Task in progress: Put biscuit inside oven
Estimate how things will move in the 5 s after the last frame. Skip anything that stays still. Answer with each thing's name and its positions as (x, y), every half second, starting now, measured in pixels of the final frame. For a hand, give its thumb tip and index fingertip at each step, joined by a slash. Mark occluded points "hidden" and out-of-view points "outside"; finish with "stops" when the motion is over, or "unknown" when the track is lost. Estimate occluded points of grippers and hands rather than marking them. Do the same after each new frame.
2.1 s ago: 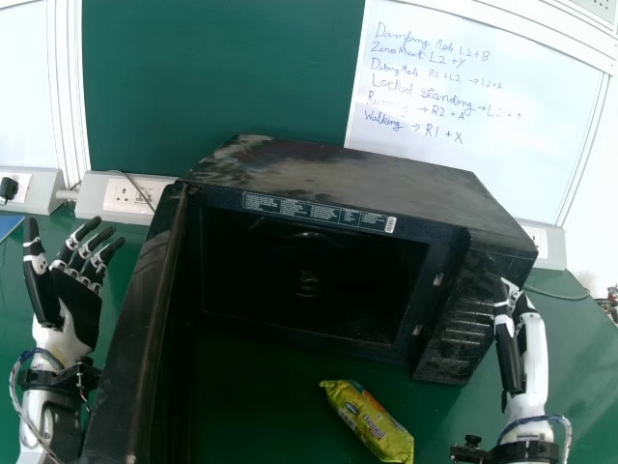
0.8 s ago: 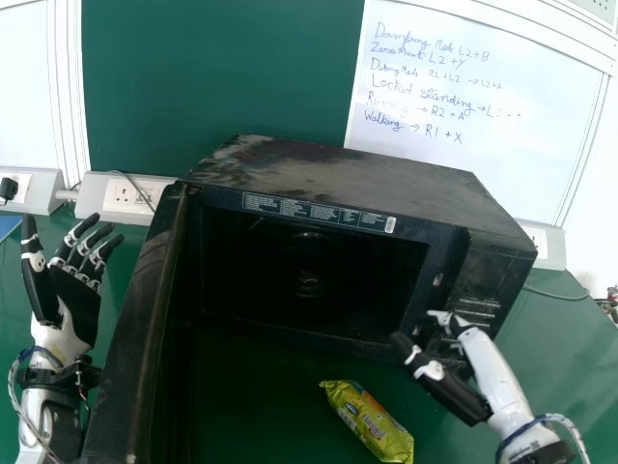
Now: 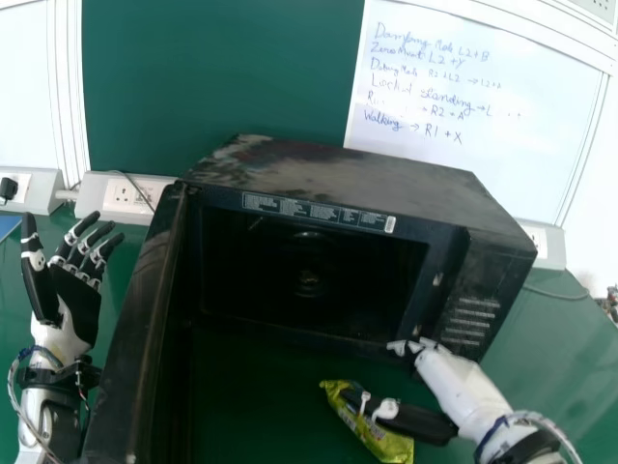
right robot hand: (342, 392)/(387, 347) (324, 421)/(366, 372) (322, 426)/(366, 378) (322, 436)/(364, 392) (332, 440)/(375, 402) (336, 446)/(381, 405) (336, 452)/(380, 407) (337, 454)/(380, 408) (338, 457)/(379, 409) (336, 458)/(377, 411) (341, 448)/(373, 407)

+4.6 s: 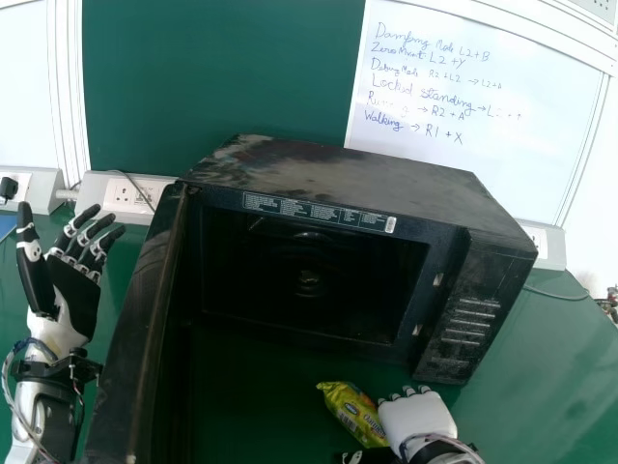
yellow biscuit packet: (363, 422) (363, 421) (363, 420) (362, 419) (361, 416) (360, 414) (356, 411) (343, 405) (342, 392) (341, 376) (338, 358)
right robot hand: (336, 458)/(377, 411) (343, 445)/(372, 407) (347, 437)/(370, 404) (347, 436)/(368, 403) (345, 432)/(368, 402) (343, 428)/(367, 400) (339, 424)/(364, 398) (327, 419)/(354, 394) (325, 406)/(351, 379) (325, 390)/(351, 362) (322, 372)/(348, 344)

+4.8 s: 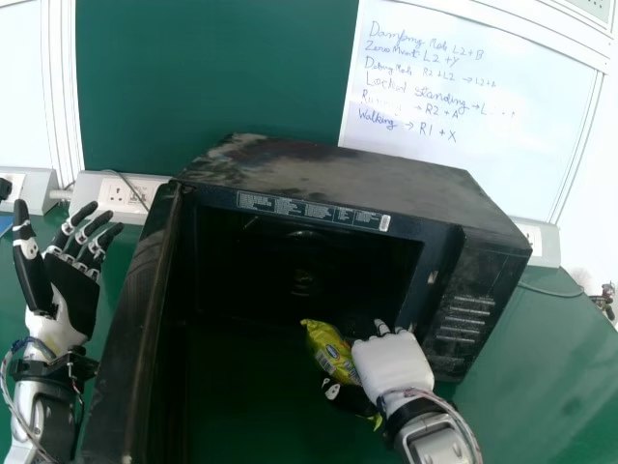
yellow biscuit packet: (341, 366) (333, 345) (326, 324) (313, 311) (302, 301) (297, 286) (293, 271) (289, 264) (284, 258) (284, 254) (289, 249)
right robot hand: (324, 380)/(351, 352) (318, 360)/(344, 332) (311, 340)/(338, 311) (298, 328)/(325, 298) (287, 318)/(314, 289) (282, 303)/(310, 275) (278, 287)/(306, 260) (274, 279)/(301, 252) (269, 273)/(296, 247) (269, 268)/(295, 243) (274, 261)/(299, 238)

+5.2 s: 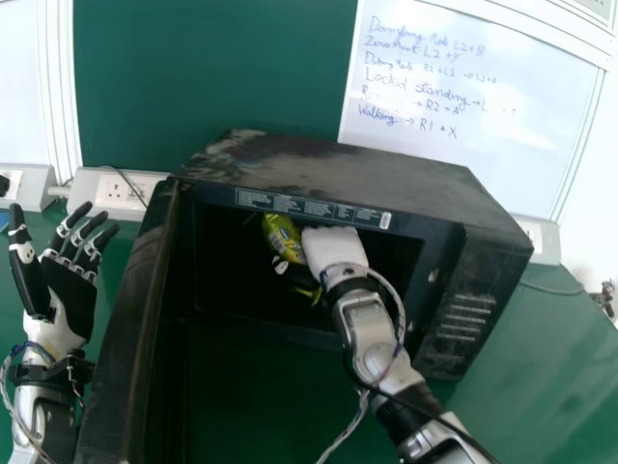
yellow biscuit packet: (291, 246) (292, 242) (295, 238) (296, 241) (284, 268) (279, 283) stops
right robot hand: (276, 258)/(300, 236) (276, 253)/(301, 232) (278, 248)/(304, 228) (281, 252)/(305, 231) (274, 257)/(296, 231) (267, 255)/(289, 227) (269, 255)/(291, 230) (266, 261)/(293, 237) (267, 274)/(294, 258) (275, 288)/(295, 288) (292, 288)/(313, 286)

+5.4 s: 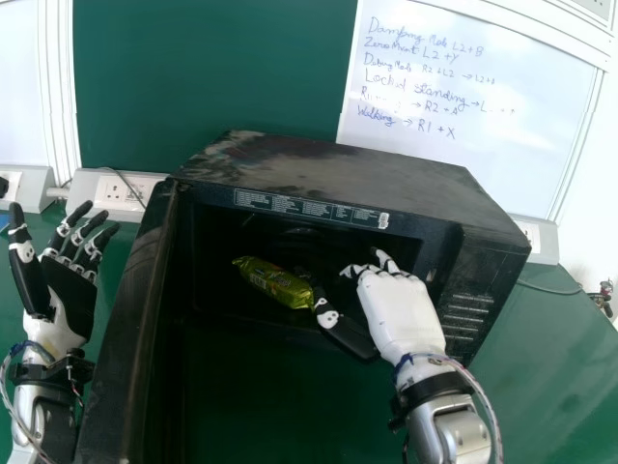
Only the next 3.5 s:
black microwave door: (137, 332) (137, 332) (137, 332) (152, 333) (227, 337) (281, 333) (303, 315) (318, 303)
left robot hand: (14, 203)/(92, 203) (24, 208)/(98, 210) (36, 222)/(106, 223) (50, 234)/(117, 233) (72, 233)/(142, 235) (89, 230)/(161, 235) (98, 225)/(172, 232) (128, 218)/(195, 226)
right robot hand: (314, 290)/(340, 275) (366, 293)/(373, 285) (423, 293)/(423, 280) (471, 292)/(465, 277) (480, 287)/(474, 280) (487, 284)/(482, 281) (492, 283)/(488, 281) (496, 286)/(492, 284)

